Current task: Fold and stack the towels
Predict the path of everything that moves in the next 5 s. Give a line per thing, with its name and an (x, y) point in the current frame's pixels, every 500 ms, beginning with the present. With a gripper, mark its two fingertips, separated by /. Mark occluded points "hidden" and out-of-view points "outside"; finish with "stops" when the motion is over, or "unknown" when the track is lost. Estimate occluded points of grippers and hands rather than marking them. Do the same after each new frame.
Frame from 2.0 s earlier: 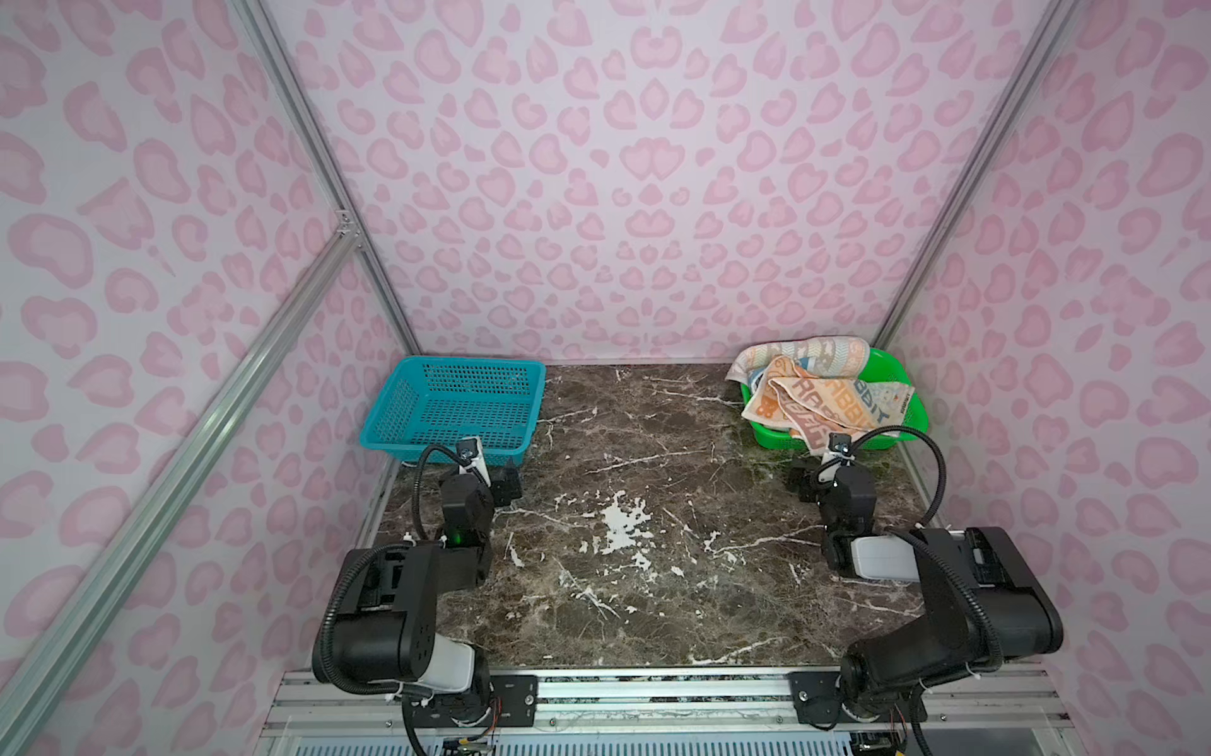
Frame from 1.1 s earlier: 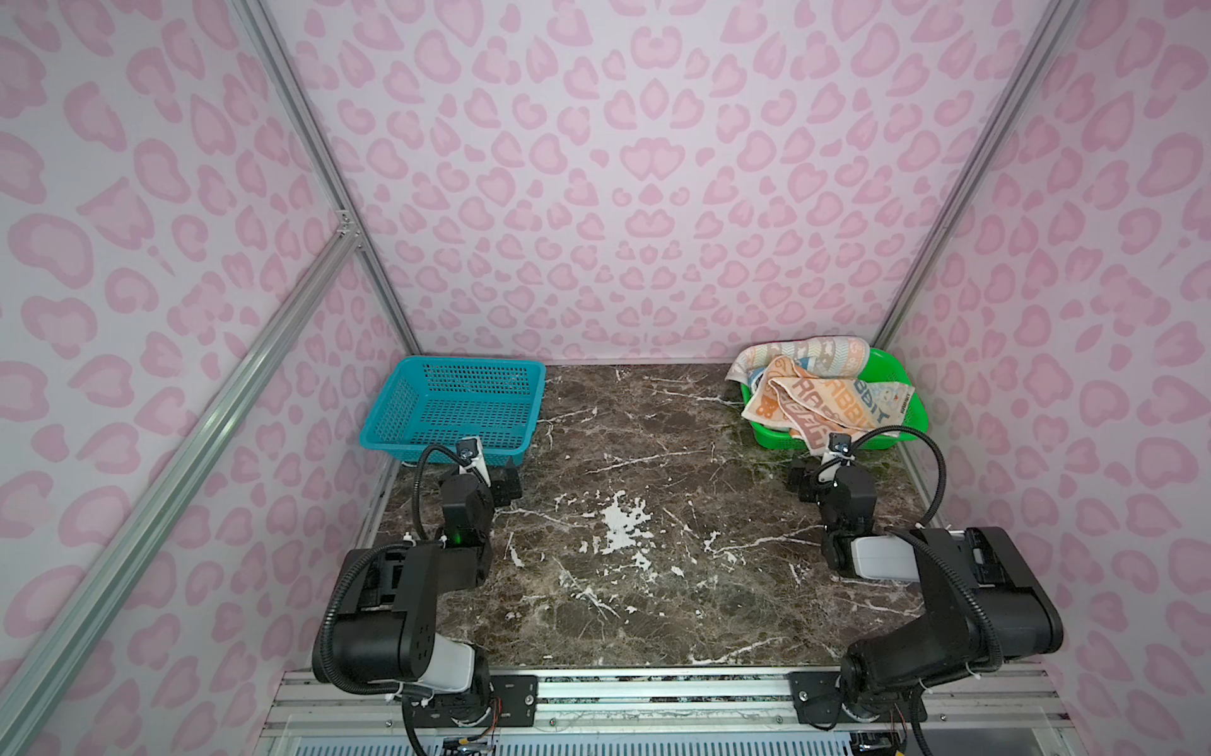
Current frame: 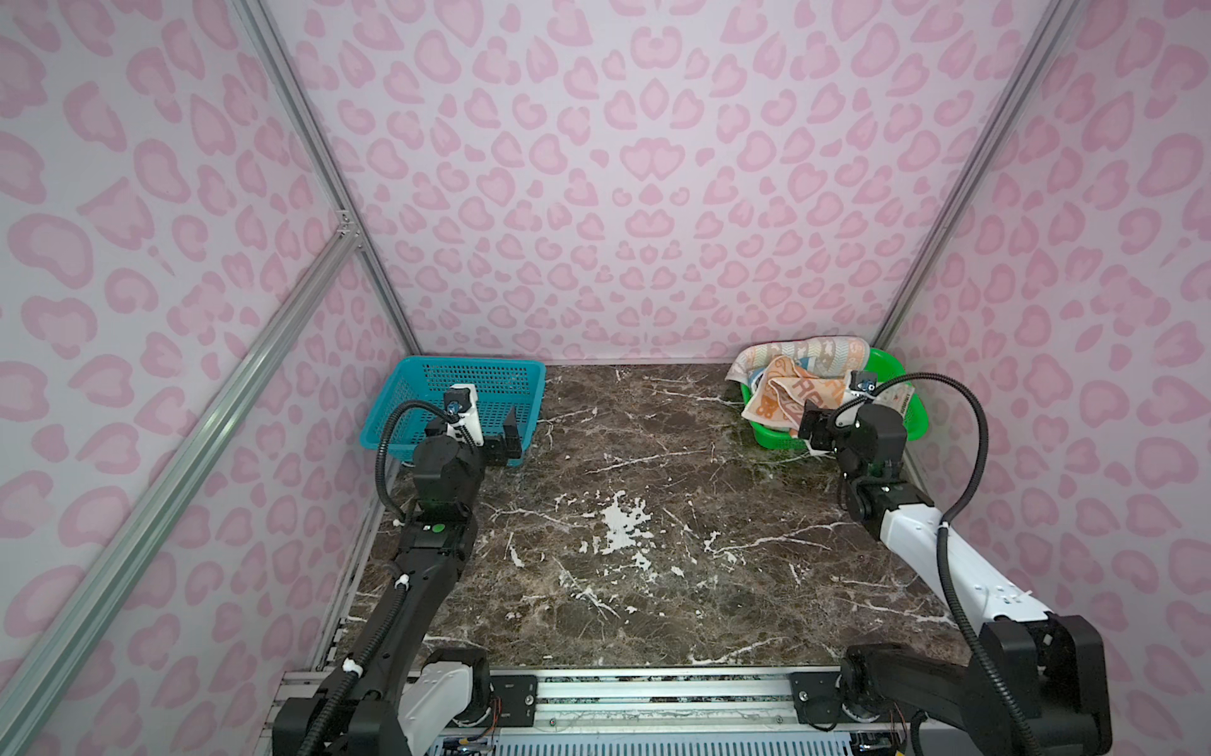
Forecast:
striped rabbit-print towel: (842, 408) (839, 411) (838, 412) (832, 409) (796, 389) (669, 432) (657, 491) (666, 514) stops
robot's left gripper: (459, 410)/(511, 410) (503, 438)/(549, 437) (521, 448)/(565, 444) (526, 441)/(569, 436) (531, 413)/(573, 409) (512, 400)/(559, 397) (520, 457)/(564, 451) (575, 516)/(611, 512) (613, 576)/(645, 574) (635, 580)/(655, 578) (636, 553)/(636, 553)
robot's right gripper: (807, 402)/(857, 406) (791, 388)/(826, 389) (777, 397)/(802, 398) (800, 378)/(801, 378) (781, 330)/(782, 330) (697, 343)/(698, 343) (720, 456)/(737, 456) (734, 519)/(752, 519) (732, 536)/(751, 537) (730, 537)/(748, 537) (736, 518)/(736, 518)

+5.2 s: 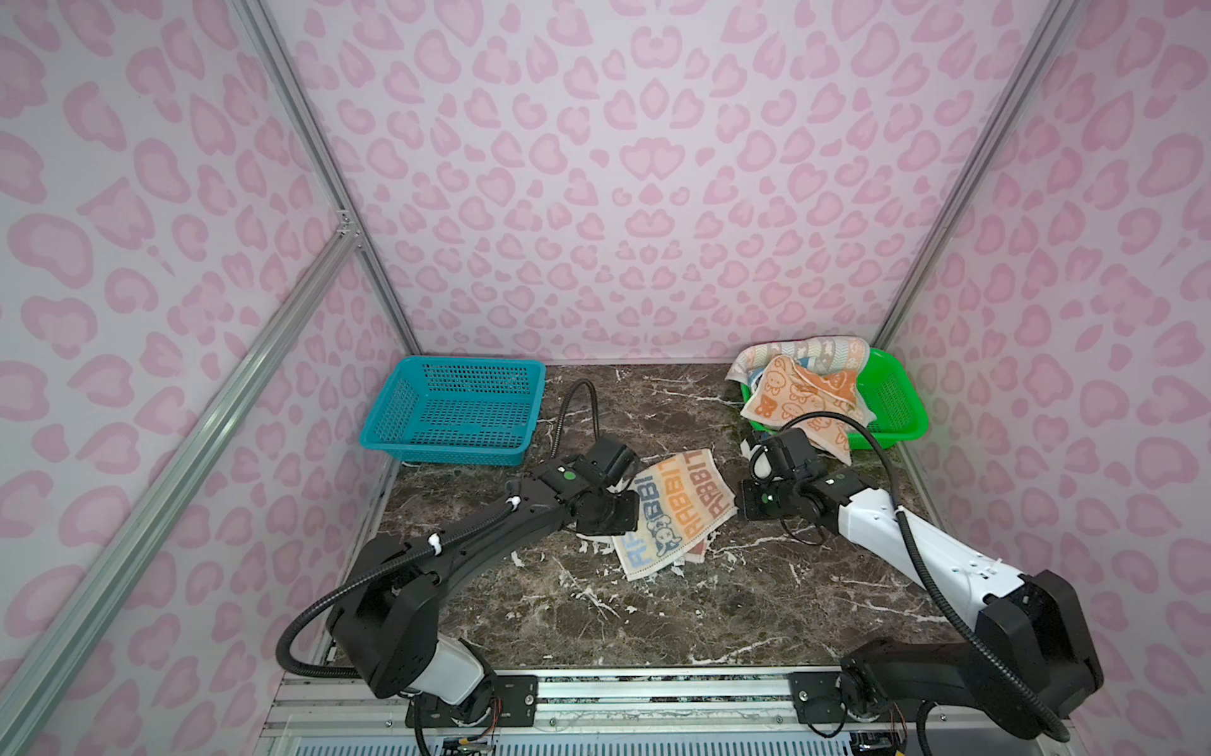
striped rabbit-print towel: (666, 512) (669, 511) (672, 512) (669, 504) (661, 483) (654, 462) (651, 462) (666, 486) (653, 457) (651, 461) (653, 475)
robot's left gripper: (628, 520)/(628, 520) (620, 544)/(644, 543) (628, 570)/(658, 567) (641, 573)/(658, 570) (642, 544)/(642, 544) (616, 402)/(616, 402) (599, 389)/(599, 389) (601, 434)/(601, 434) (592, 363)/(592, 363) (605, 374)/(605, 374) (600, 446)/(600, 446)
robot's right gripper: (736, 502)/(737, 502) (735, 505)/(736, 505) (739, 518)/(740, 518) (738, 519)/(738, 519) (736, 512)/(737, 512) (727, 406)/(728, 406) (750, 379)/(750, 378) (768, 418)/(769, 418) (738, 358)/(739, 358) (721, 378)/(721, 378) (715, 452)/(715, 452)

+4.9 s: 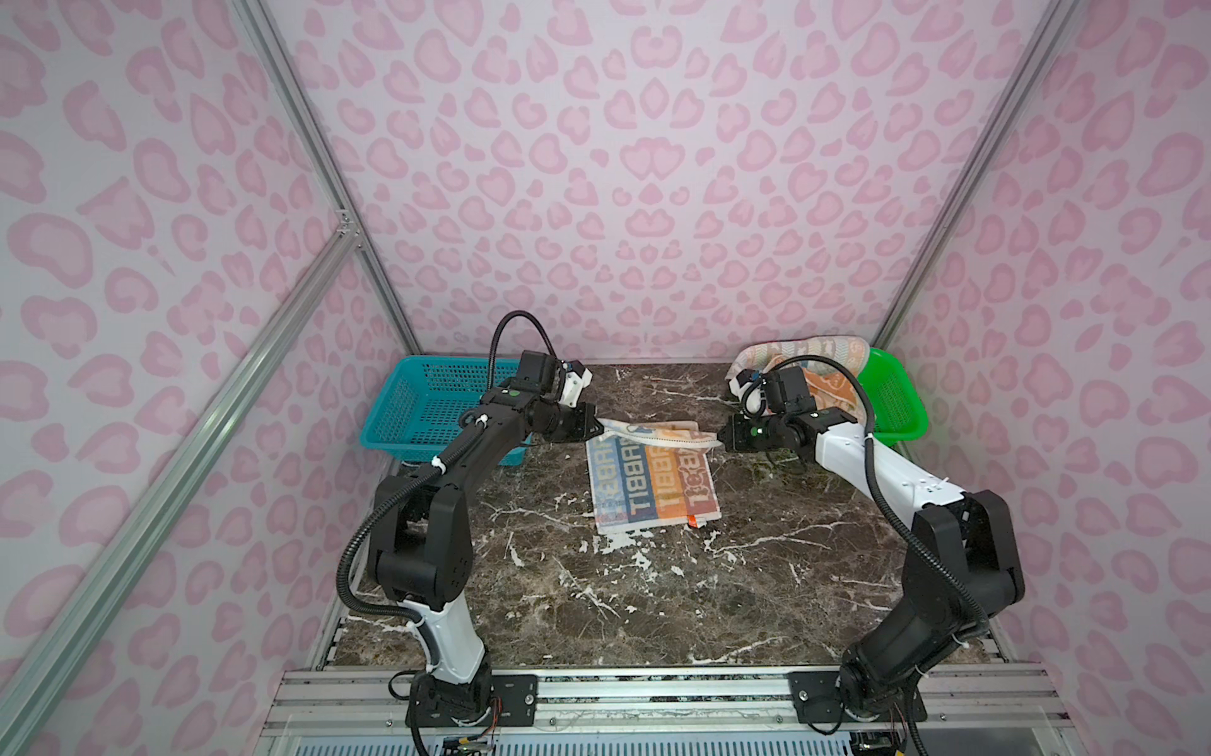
striped rabbit-print towel: (653, 474) (654, 476) (654, 478) (653, 480) (653, 480) (653, 482) (651, 494) stops
robot's left gripper: (601, 429)/(601, 429) (604, 489)/(604, 489) (608, 484)/(608, 484) (608, 517)/(608, 517) (592, 520)/(610, 516) (609, 504)/(617, 502) (607, 531)/(609, 531) (603, 509)/(614, 508) (582, 464)/(607, 457) (586, 468)/(609, 461) (586, 455)/(609, 449)
robot's right gripper: (718, 437)/(718, 437) (714, 478)/(714, 478) (718, 466)/(719, 466) (717, 511)/(718, 511) (716, 511)/(723, 511) (702, 507)/(707, 507) (702, 532)/(705, 532) (700, 523)/(705, 523) (703, 467)/(715, 468) (700, 457)/(715, 458) (692, 443)/(708, 444)

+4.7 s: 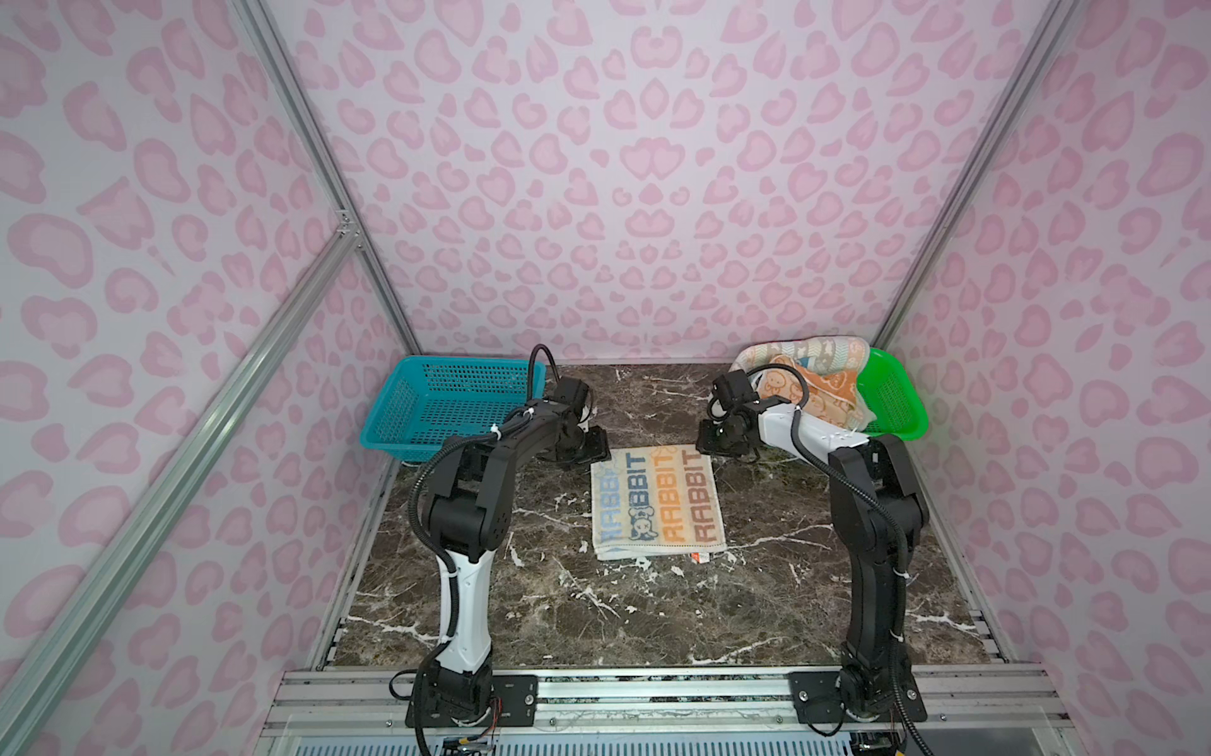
striped rabbit-print towel: (657, 501) (657, 501) (657, 501) (658, 502) (658, 503) (658, 517) stops
robot's left gripper: (586, 460)/(609, 454) (590, 451)/(607, 446) (600, 451)/(600, 450) (605, 434)/(605, 434) (607, 451)/(607, 451) (604, 500)/(604, 500) (594, 520)/(610, 516) (626, 514)/(634, 512) (614, 539)/(618, 538) (571, 520)/(602, 510) (526, 532)/(564, 511)
robot's right gripper: (696, 448)/(713, 449) (693, 444)/(703, 445) (697, 441)/(698, 441) (700, 436)/(701, 436) (709, 456)/(710, 456) (715, 510)/(716, 510) (712, 524)/(726, 523) (693, 526)/(703, 524) (707, 539)/(716, 539) (689, 529)/(709, 518) (651, 559)/(662, 528)

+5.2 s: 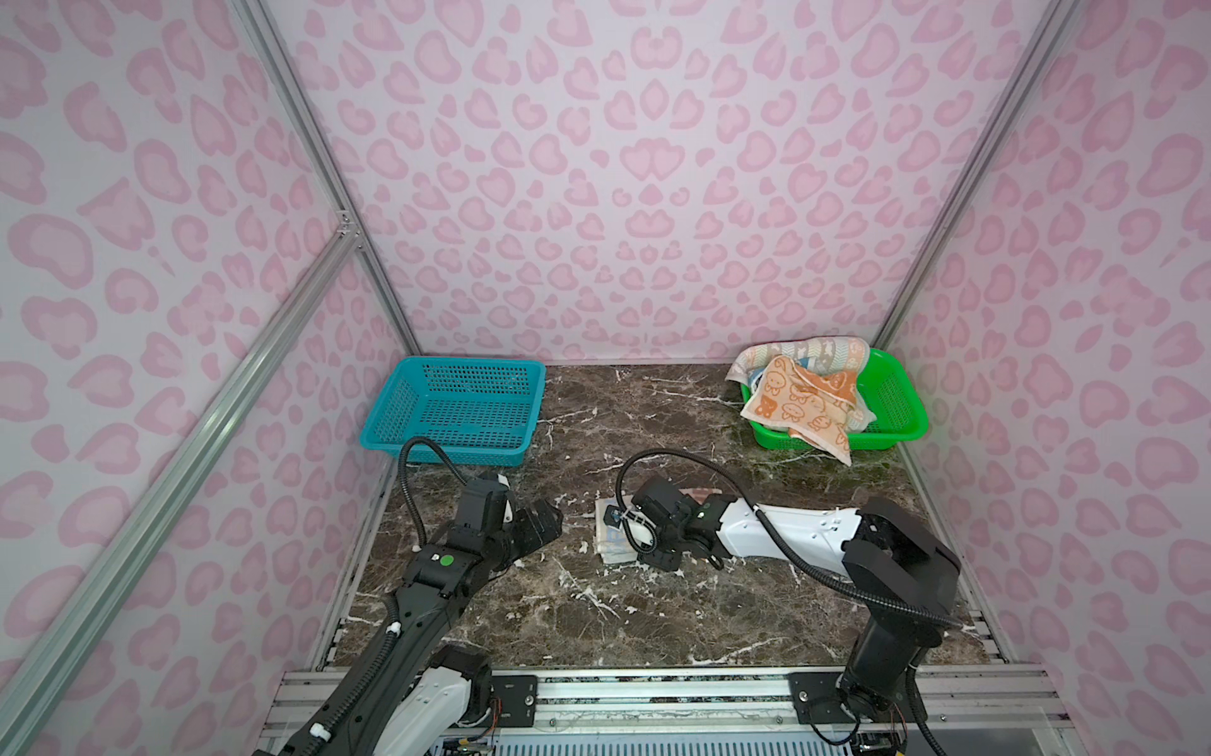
robot's left gripper: (522, 535)/(559, 513) (536, 551)/(570, 527) (573, 546)/(601, 521) (611, 539)/(630, 521) (588, 546)/(615, 523) (558, 546)/(591, 521) (559, 559)/(590, 532) (587, 543)/(612, 513) (608, 532)/(626, 509) (592, 539)/(615, 510) (592, 543)/(616, 514)
robot's right gripper: (643, 556)/(651, 527) (636, 550)/(639, 537) (635, 545)/(636, 543) (634, 542)/(636, 538) (636, 551)/(643, 533) (625, 564)/(633, 529) (626, 548)/(626, 544) (628, 546)/(629, 544) (634, 544)/(634, 542) (630, 530)/(630, 529) (626, 525)/(627, 524)

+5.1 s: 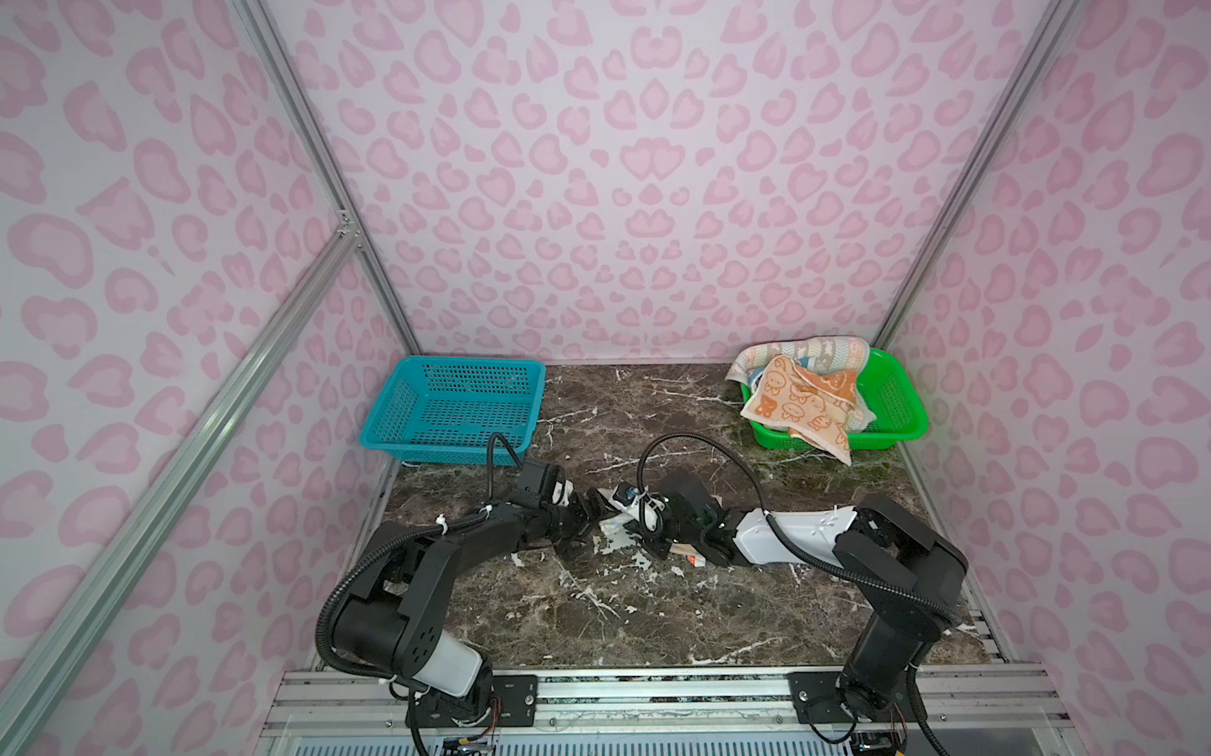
striped rabbit-print towel: (664, 525) (664, 528) (662, 529) (657, 522) (638, 489) (589, 448) (516, 408) (494, 408) (477, 424) stops
robot's left gripper: (596, 540)/(619, 511) (609, 527)/(624, 508) (619, 513)/(620, 512) (617, 514)/(618, 513) (613, 490)/(614, 489) (576, 402)/(577, 402) (485, 380)/(486, 380) (451, 391)/(452, 390) (438, 399)/(453, 396) (429, 408)/(463, 399) (423, 425)/(459, 418)
robot's right gripper: (625, 526)/(626, 524) (623, 530)/(623, 529) (619, 541)/(629, 518) (622, 522)/(635, 504) (626, 541)/(639, 520) (628, 516)/(661, 484) (617, 503)/(651, 471) (615, 503)/(648, 473) (617, 499)/(650, 469) (619, 497)/(652, 467) (630, 491)/(664, 461)

